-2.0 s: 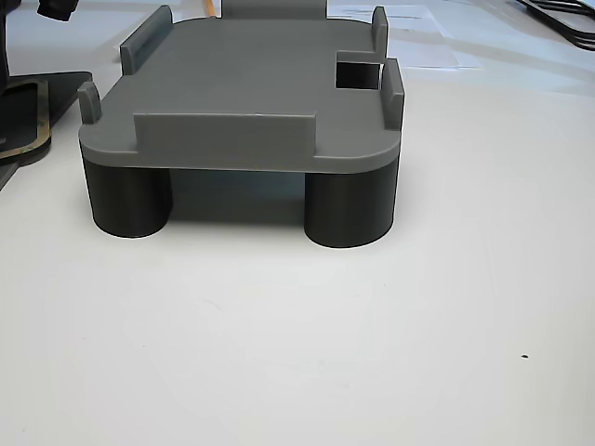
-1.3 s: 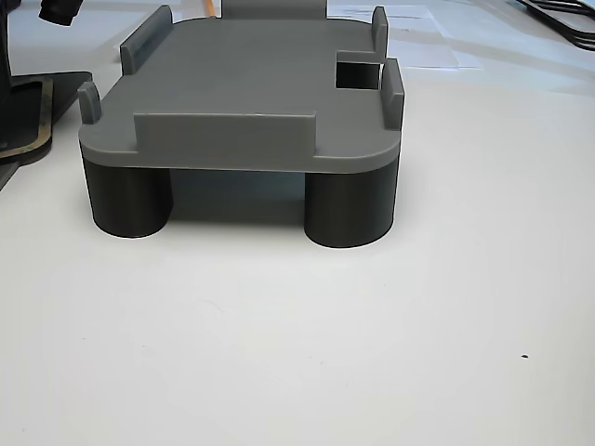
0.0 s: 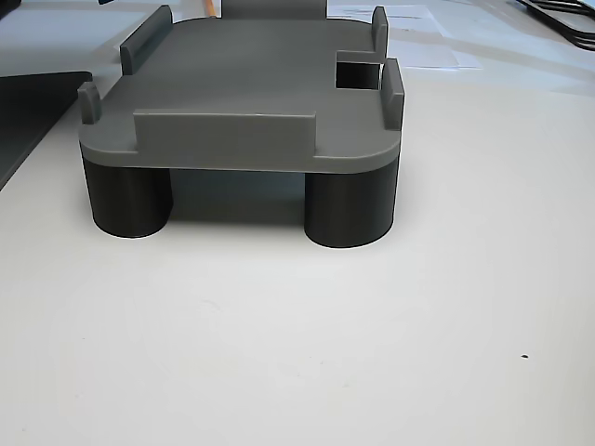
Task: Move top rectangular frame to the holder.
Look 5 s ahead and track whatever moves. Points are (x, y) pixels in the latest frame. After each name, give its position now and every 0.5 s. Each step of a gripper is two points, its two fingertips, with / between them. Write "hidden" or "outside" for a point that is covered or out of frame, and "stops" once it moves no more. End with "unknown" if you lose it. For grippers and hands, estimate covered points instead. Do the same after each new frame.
black rectangular frame with tan adhesive: hidden hidden hidden (270, 9) (259, 19) (254, 28) (251, 36) (248, 47) (247, 72) stops
black robot gripper: outside outside outside (133, 53)/(152, 47) (120, 65)/(139, 59) (112, 72)/(134, 66) (109, 75)/(131, 70) (102, 77)/(133, 72) (71, 69)/(152, 69) outside outside

